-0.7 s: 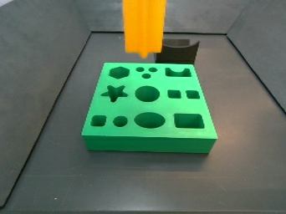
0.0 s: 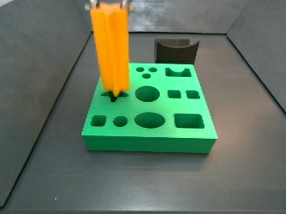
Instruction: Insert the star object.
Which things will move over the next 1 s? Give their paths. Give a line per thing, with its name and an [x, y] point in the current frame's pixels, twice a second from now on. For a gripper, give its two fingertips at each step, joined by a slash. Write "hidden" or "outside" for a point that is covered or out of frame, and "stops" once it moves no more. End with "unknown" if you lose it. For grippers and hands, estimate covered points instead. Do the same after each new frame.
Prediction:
orange star peg: [112, 50] [112, 57] [109, 75]
robot gripper: [96, 12]/[125, 12] [96, 19]/[124, 19] [94, 42]/[121, 42]

